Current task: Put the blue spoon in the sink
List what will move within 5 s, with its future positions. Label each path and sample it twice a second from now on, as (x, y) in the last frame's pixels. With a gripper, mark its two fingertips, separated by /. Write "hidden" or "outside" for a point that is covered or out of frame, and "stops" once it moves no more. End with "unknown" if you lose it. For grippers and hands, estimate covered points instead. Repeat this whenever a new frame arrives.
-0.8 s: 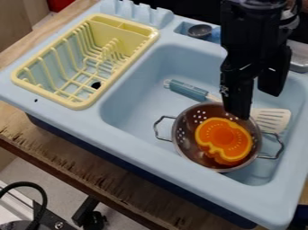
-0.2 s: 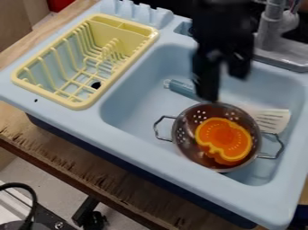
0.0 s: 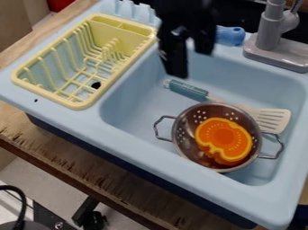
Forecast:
blue-handled spoon with grey scoop: (217, 35) (217, 35) (217, 35) (216, 35) (213, 34) (210, 32) (207, 31) (207, 20) (201, 24) (204, 46) (207, 58)
black robot gripper: (178, 76)/(204, 52) (169, 38)/(194, 17) (199, 35)/(220, 13) (217, 52)/(235, 25) (217, 57)/(232, 34) (217, 57)/(229, 41) (218, 57)/(227, 45) (220, 48)/(229, 36) (214, 52)/(225, 39) (217, 72)/(229, 58) (226, 81)/(233, 68)

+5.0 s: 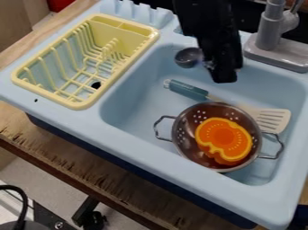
blue-handled spoon with grey scoop: (207, 58) (207, 78) (196, 83) (187, 87) (187, 91) (188, 94) (188, 98) stops
black robot gripper: (226, 81)/(233, 68) (234, 92)/(235, 79) (225, 96)/(224, 82) (217, 99)/(215, 84) (216, 99)/(213, 81) (215, 100)/(211, 78) (213, 100)/(209, 75) (217, 93)/(225, 67) (212, 82)/(234, 60) (196, 64)/(230, 58) (179, 46)/(227, 56)

